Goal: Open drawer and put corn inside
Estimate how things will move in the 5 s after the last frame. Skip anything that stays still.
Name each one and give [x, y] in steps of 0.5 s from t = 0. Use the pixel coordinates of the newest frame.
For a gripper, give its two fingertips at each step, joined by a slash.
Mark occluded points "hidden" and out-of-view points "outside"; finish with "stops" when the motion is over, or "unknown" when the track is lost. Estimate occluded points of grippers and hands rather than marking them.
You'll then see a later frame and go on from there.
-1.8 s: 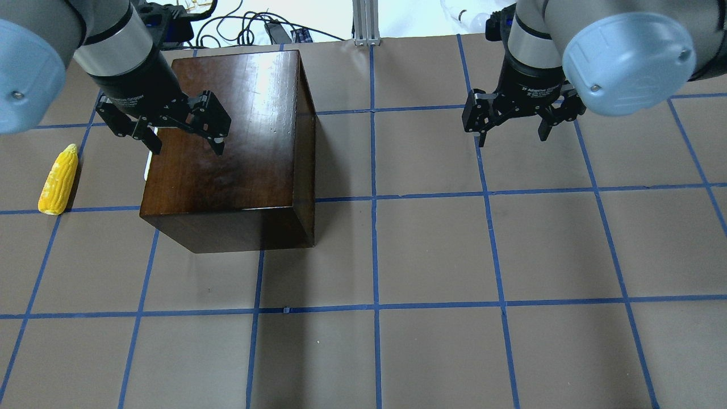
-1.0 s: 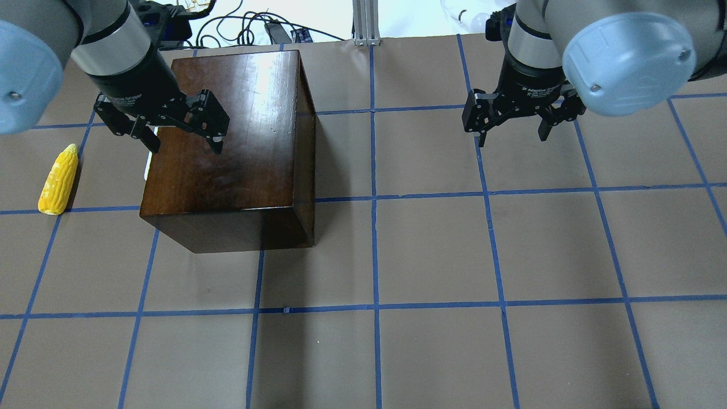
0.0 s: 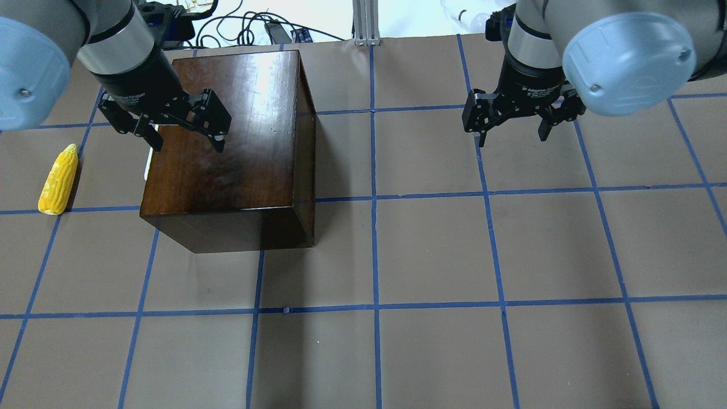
robot's left gripper: [164, 148]/[221, 149] [163, 143]/[220, 143] [128, 136]/[186, 132] [83, 133]/[137, 125] [63, 134]/[109, 127] [77, 140]/[118, 135] [91, 149]/[127, 142] [110, 156]/[142, 148] [121, 159]/[151, 149] [128, 164]/[157, 154] [137, 165]/[164, 154]

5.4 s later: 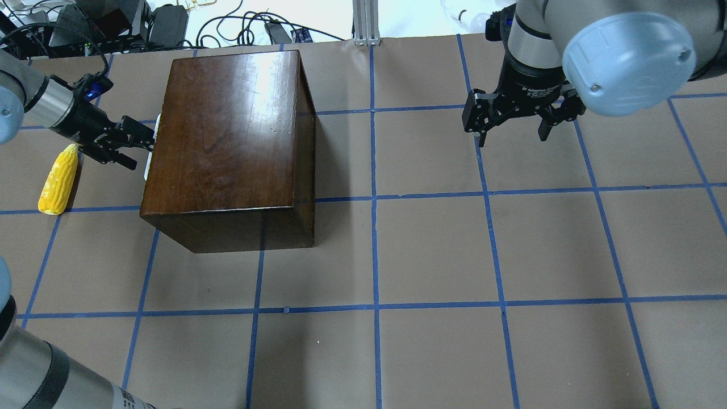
wooden drawer with handle: [211, 151] [209, 151] [200, 151] [187, 152] [182, 152] [176, 153] [167, 153] [160, 153] [153, 153] stops
robot's left gripper: [139, 167]/[166, 155] [136, 165]/[163, 155] [126, 165]/[153, 155] [112, 165]/[139, 156] [105, 161]/[133, 154] [100, 158]/[129, 152] [88, 159]/[116, 153] [76, 158]/[105, 153] [64, 155]/[94, 150] [30, 143]/[65, 140] [17, 152]/[56, 150]

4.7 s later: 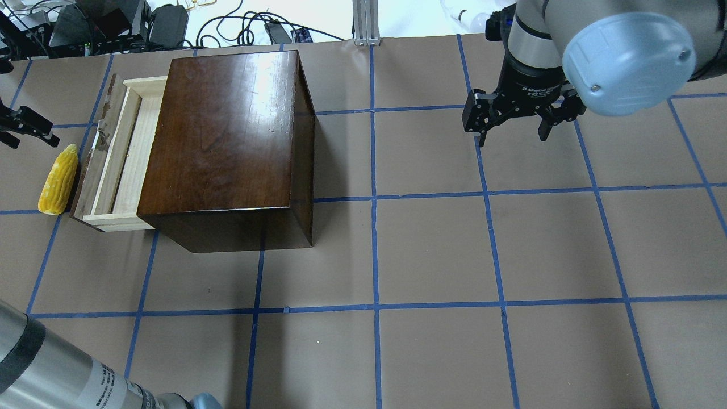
yellow corn cob: [58, 180] [58, 180] [58, 180] [57, 181] [57, 182] [48, 176] [33, 152] [32, 119] [59, 97] [104, 115] [125, 132]
robot's left gripper: [19, 145]/[56, 144] [23, 159]/[61, 156] [40, 175]/[76, 170] [47, 181]/[82, 176] [46, 187]/[76, 184] [46, 183]/[57, 182] [33, 160]/[43, 160] [21, 123]/[31, 123] [58, 104]/[69, 103] [103, 121]/[113, 120] [124, 139]/[134, 137]

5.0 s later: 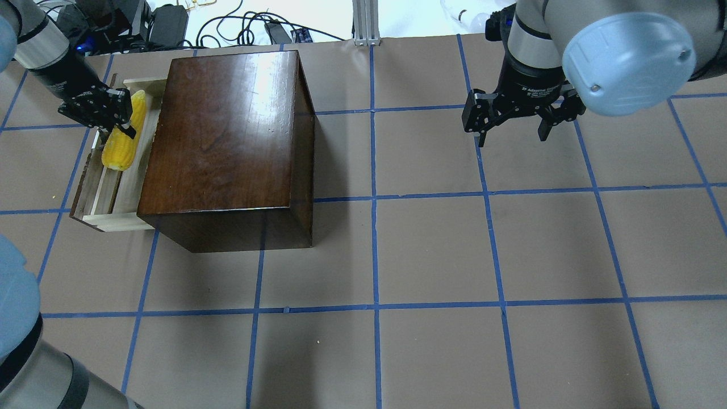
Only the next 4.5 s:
yellow corn cob: [125, 132] [138, 138] stops
robot's left gripper: [125, 139]/[134, 137] [140, 147]/[151, 145] [138, 148]/[163, 142] [123, 141]/[159, 134] [103, 131]/[144, 125] [109, 110]/[157, 112] [151, 103]/[202, 112] [180, 123]/[234, 128] [182, 143]/[236, 146] [176, 148]/[231, 150]

